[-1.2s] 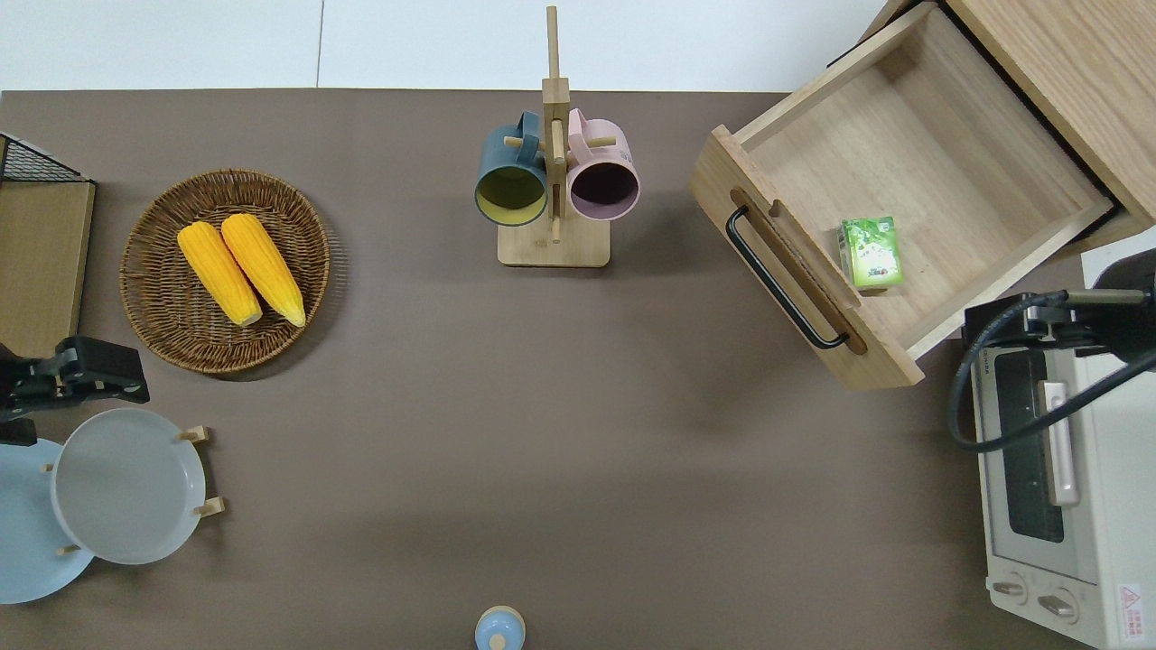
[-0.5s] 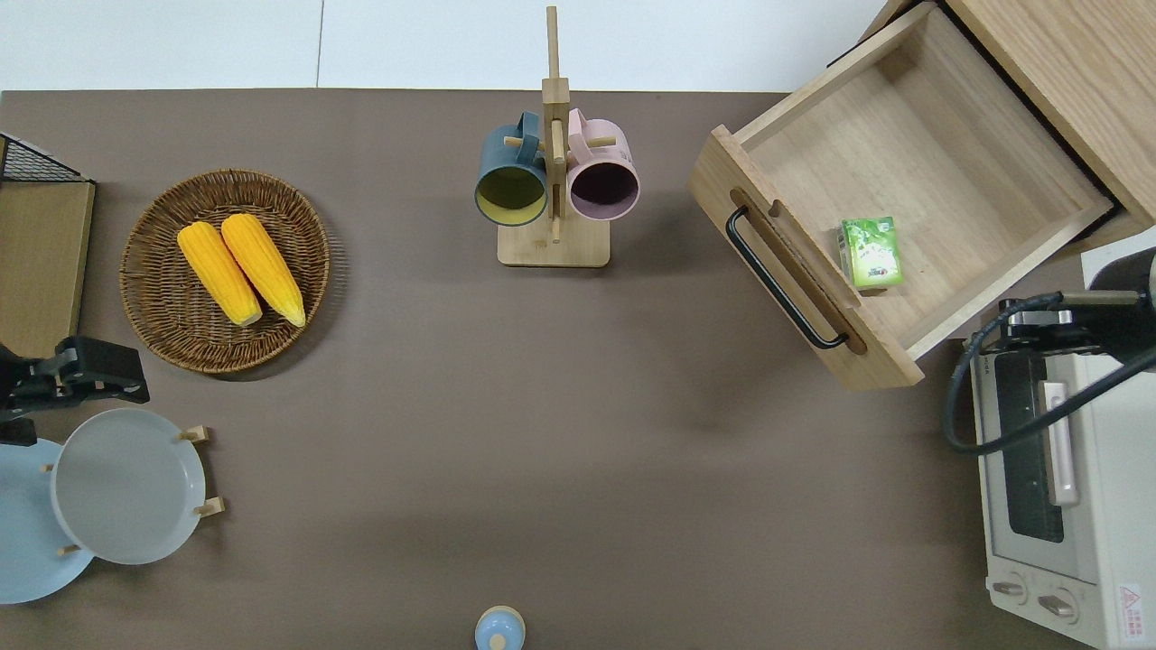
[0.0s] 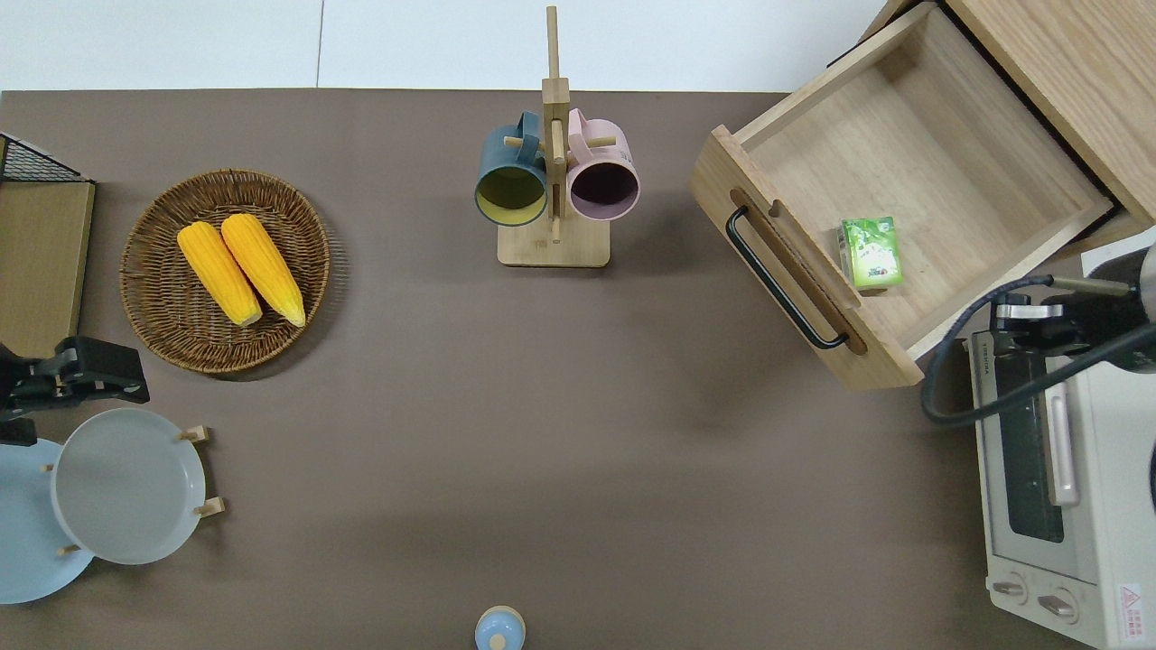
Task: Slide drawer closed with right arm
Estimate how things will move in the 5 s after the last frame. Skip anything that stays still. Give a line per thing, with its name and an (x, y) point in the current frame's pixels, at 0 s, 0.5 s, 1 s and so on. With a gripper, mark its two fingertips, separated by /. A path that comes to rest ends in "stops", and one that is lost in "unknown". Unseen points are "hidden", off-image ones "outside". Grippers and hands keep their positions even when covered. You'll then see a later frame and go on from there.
wooden drawer with black handle: (903, 193) (903, 193) (903, 193) (903, 193) (903, 193) (903, 193) (903, 193) (906, 191) (914, 184) (939, 167) (975, 142)
small green carton: (871, 253) (871, 253) (871, 253) (871, 253) (871, 253) hidden hidden hidden hidden hidden (936, 204)
robot's right gripper: (1004, 346)/(1001, 345) (939, 357)/(937, 355) (836, 379)/(834, 378) (775, 396)/(773, 394) (748, 400)/(746, 399) (734, 391)/(732, 389) (736, 368)/(735, 367) (758, 346)/(757, 345) (769, 327)/(768, 326) (790, 313)/(789, 312) (830, 291)/(830, 291)

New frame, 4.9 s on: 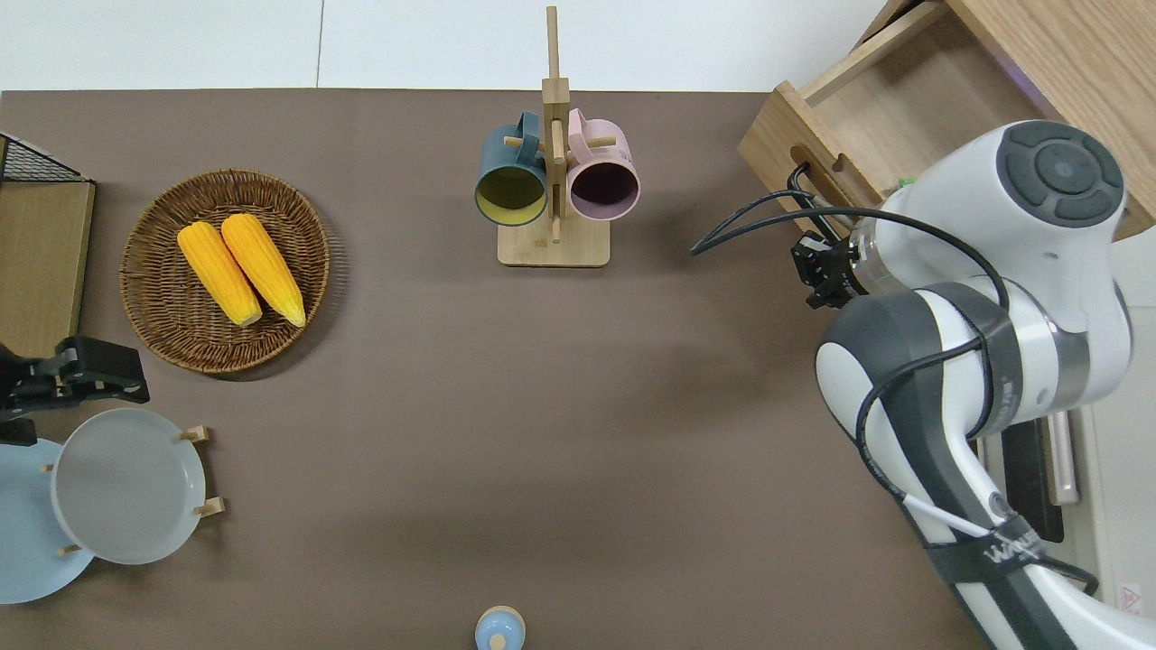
wooden drawer with black handle: (966, 148) (998, 126) (1030, 103) (1057, 84) (1084, 65) (1097, 55) (1102, 51) stops
small green carton: (928, 209) (959, 188) (989, 166) (1013, 150) hidden hidden hidden hidden hidden hidden hidden
robot's right gripper: (817, 298)/(816, 297) (859, 274)/(858, 274) (882, 252)/(881, 252) (906, 233)/(905, 233) (930, 221)/(930, 221) (951, 216)/(951, 216) (956, 217)/(955, 216) (961, 217)/(961, 217) (962, 213)/(961, 213) (954, 261)/(930, 253) (1014, 280)/(927, 274)

